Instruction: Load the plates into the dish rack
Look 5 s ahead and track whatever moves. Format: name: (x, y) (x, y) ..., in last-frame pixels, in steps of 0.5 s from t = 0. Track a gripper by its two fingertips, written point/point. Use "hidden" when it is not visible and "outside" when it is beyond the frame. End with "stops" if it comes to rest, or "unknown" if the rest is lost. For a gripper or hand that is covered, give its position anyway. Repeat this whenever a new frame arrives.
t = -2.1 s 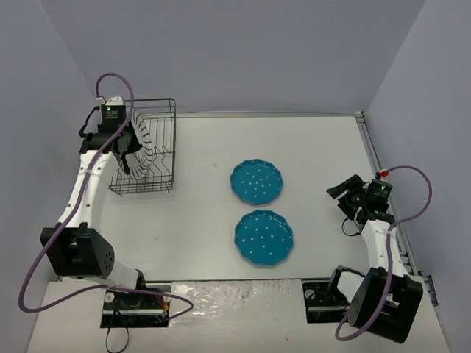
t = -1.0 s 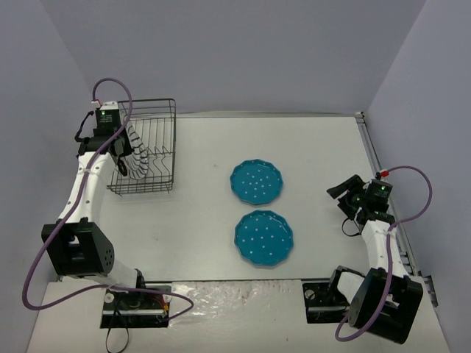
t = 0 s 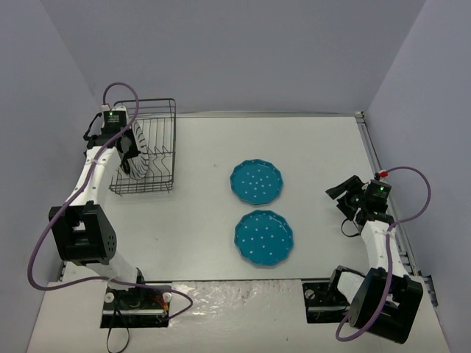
robot's left gripper: (129, 154)/(133, 153) (132, 157)/(136, 156) (134, 159)/(138, 158) (125, 154)/(135, 152) (117, 144)/(130, 140) (113, 130)/(130, 127) (173, 157)/(190, 156) (209, 172)/(224, 173) stops
robot's right gripper: (328, 191)/(338, 204) (328, 191)/(338, 203) (328, 190)/(338, 203) (328, 190)/(338, 202) (328, 190)/(338, 202) (325, 191)/(336, 204) (305, 191)/(318, 202) (284, 184)/(298, 193) (277, 186)/(288, 194) (277, 186)/(283, 190) (277, 186)/(279, 187)

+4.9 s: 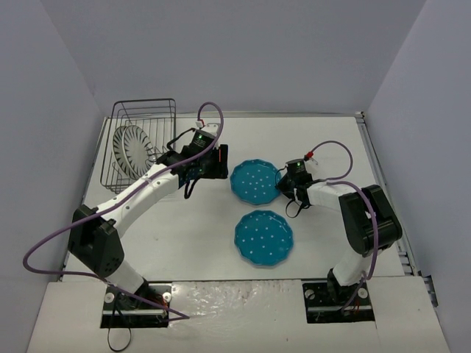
teal polka-dot plate: (256, 182) (255, 180) (259, 184) (265, 183) (264, 182) (265, 182) (265, 179) (264, 178) (264, 178) (264, 174) (263, 171)
robot's left gripper: (211, 171)/(227, 172) (212, 173)/(227, 174) (216, 181)/(232, 181) (225, 189)/(240, 187) (238, 196)/(250, 190) (244, 195)/(254, 187) (246, 196)/(255, 187) (251, 195)/(257, 187) (255, 190)/(258, 183) (256, 186)/(258, 182) (255, 180)/(258, 178)
robot's right gripper: (277, 186)/(280, 189) (277, 186)/(279, 187) (282, 188)/(284, 189) (288, 185)/(290, 187) (287, 185)/(290, 187) (287, 185)/(289, 186) (286, 182)/(288, 184) (286, 182)/(288, 184) (286, 181)/(288, 183) (286, 180)/(288, 181) (280, 169)/(293, 180)

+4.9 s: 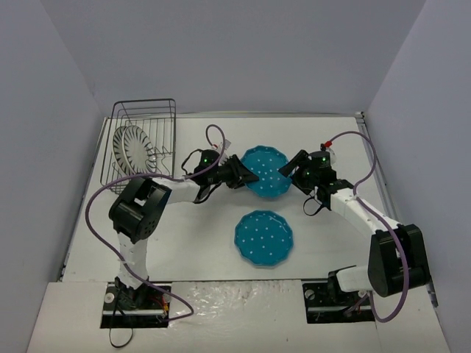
teal polka-dot plate: (266, 171) (244, 165) (174, 126) (149, 146) (144, 147) (141, 143) (143, 142) (146, 144) (148, 147) stops
robot's left gripper: (256, 180)/(259, 177) (235, 174)/(239, 172) (161, 136)/(167, 135) (136, 156)/(142, 154) (130, 152)/(136, 151) (127, 146)/(133, 145) (130, 146)/(136, 145) (134, 148)/(140, 147) (138, 152)/(144, 151) stops

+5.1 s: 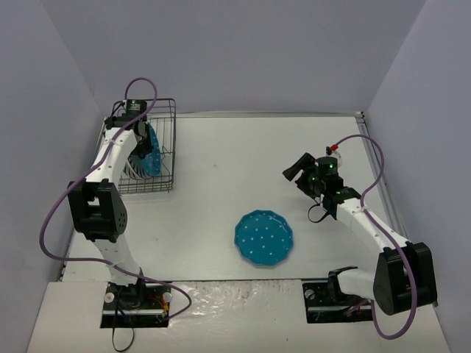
robot's left gripper: (139, 154)/(145, 153) (139, 155)/(145, 154) (131, 152)/(141, 150) (122, 140)/(136, 138) (153, 140)/(170, 140) (211, 177)/(227, 180) (223, 185)/(238, 187) (226, 188)/(241, 189) stops
robot's right gripper: (285, 172)/(299, 184) (285, 172)/(299, 184) (285, 172)/(299, 184) (285, 172)/(299, 183) (293, 178)/(310, 190) (294, 205)/(311, 216) (290, 226)/(306, 237) (289, 237)/(303, 245) (284, 232)/(294, 238) (283, 234)/(290, 238) (285, 236)/(289, 238)

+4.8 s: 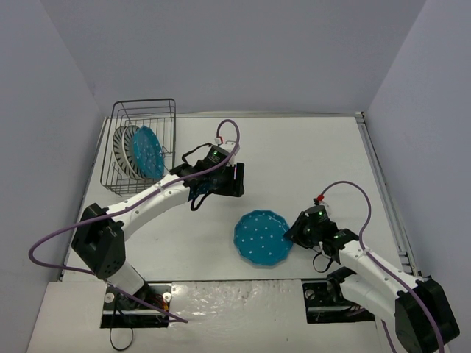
teal polka-dot plate: (263, 238) (265, 231) (267, 224) (269, 217) (267, 207) (266, 199) (266, 198) (267, 197) (267, 193) (267, 196) (249, 192)
robot's left gripper: (228, 189)/(243, 191) (227, 190)/(242, 192) (223, 193)/(238, 194) (219, 194)/(235, 195) (224, 201)/(240, 200) (233, 206)/(247, 201) (240, 211)/(252, 204) (254, 207)/(259, 198) (259, 199)/(261, 194) (257, 200)/(260, 197) (243, 196)/(248, 196)
robot's right gripper: (285, 235)/(290, 238) (285, 237)/(287, 238) (285, 233)/(288, 235) (292, 225)/(294, 226) (289, 213)/(291, 215) (288, 206)/(291, 208) (289, 205)/(291, 207) (289, 204)/(291, 206) (289, 204)/(291, 206) (285, 197)/(293, 204) (283, 182)/(298, 194)

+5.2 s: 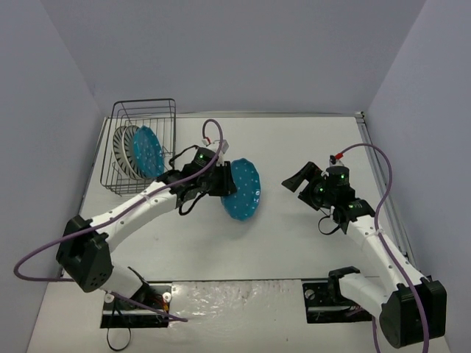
teal polka-dot plate: (241, 189) (177, 136) (159, 137) (145, 133) (146, 135) (149, 139) (154, 142) (157, 145) (160, 148) stops
robot's left gripper: (230, 188)/(235, 188) (167, 138)/(173, 137) (144, 139)/(150, 138) (132, 131)/(138, 130) (133, 133)/(139, 132) (137, 136)/(143, 136) (142, 138)/(148, 138) (145, 141)/(151, 141) (148, 144)/(154, 144) stops

